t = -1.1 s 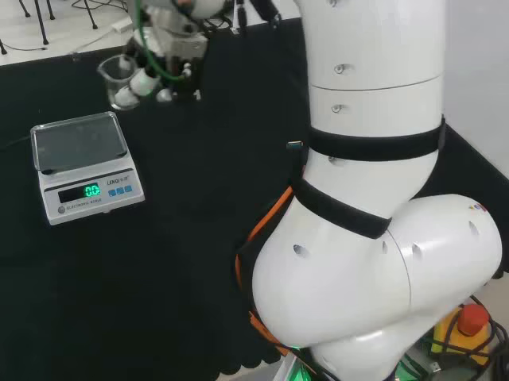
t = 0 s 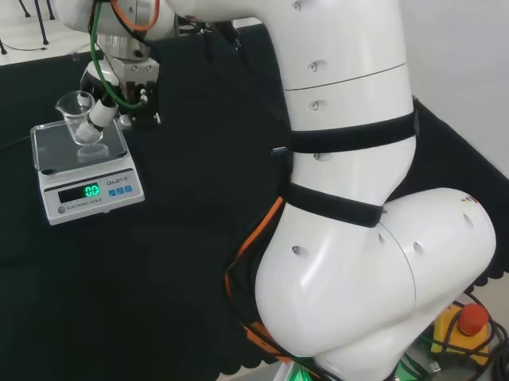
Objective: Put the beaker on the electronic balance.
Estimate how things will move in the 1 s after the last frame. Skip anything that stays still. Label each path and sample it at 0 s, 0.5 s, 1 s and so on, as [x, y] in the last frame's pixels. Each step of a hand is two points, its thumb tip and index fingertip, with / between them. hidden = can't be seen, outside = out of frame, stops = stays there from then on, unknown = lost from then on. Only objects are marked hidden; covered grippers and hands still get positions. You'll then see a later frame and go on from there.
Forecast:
robot hand: [83, 135]/[84, 100] [86, 142]/[87, 108] [78, 129]/[75, 83]

